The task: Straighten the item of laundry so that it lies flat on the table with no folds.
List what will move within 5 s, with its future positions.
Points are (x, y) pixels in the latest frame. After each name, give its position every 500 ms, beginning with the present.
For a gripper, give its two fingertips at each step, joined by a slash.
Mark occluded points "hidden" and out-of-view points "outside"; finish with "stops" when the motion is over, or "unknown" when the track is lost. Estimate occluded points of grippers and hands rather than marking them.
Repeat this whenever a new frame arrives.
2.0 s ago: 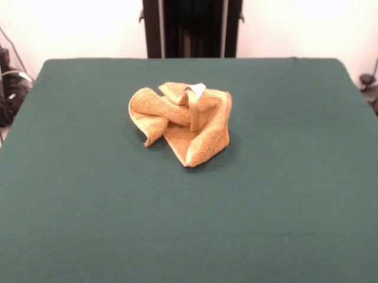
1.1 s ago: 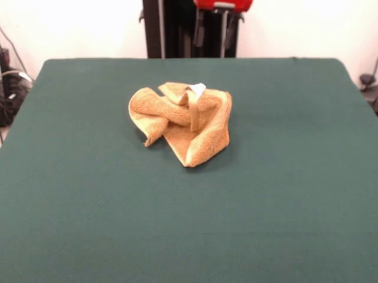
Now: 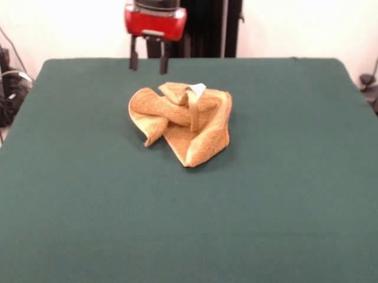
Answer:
orange towel: (184, 120) (184, 120) (184, 120) (185, 120) (185, 120) (185, 117) (188, 103) (199, 90) (204, 91) (205, 80) (234, 71)
gripper: (161, 75)/(140, 72) (150, 93)/(128, 92) (180, 94)/(159, 97) (217, 93)/(197, 101) (228, 100)/(209, 108) (221, 103)/(221, 103) (218, 86)/(218, 86) (254, 67)/(254, 67) (257, 76)/(257, 76) (251, 66)/(251, 66) (264, 9)/(264, 9)

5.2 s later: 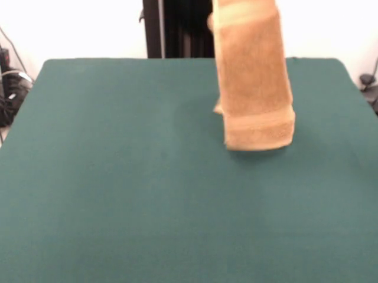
orange towel: (254, 70) (245, 77) (243, 106) stops
gripper: outside outside outside outside outside (124, 34)/(102, 26) (145, 61)/(122, 58) (175, 83)/(155, 85) (219, 102)/(198, 106) (243, 103)/(221, 110) (234, 108)/(211, 116)

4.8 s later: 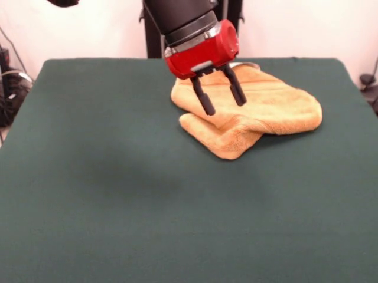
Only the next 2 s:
gripper: (242, 105)/(219, 112) (224, 116)/(199, 125) (210, 135)/(184, 143) (208, 147)/(182, 154) (205, 136)/(181, 141)

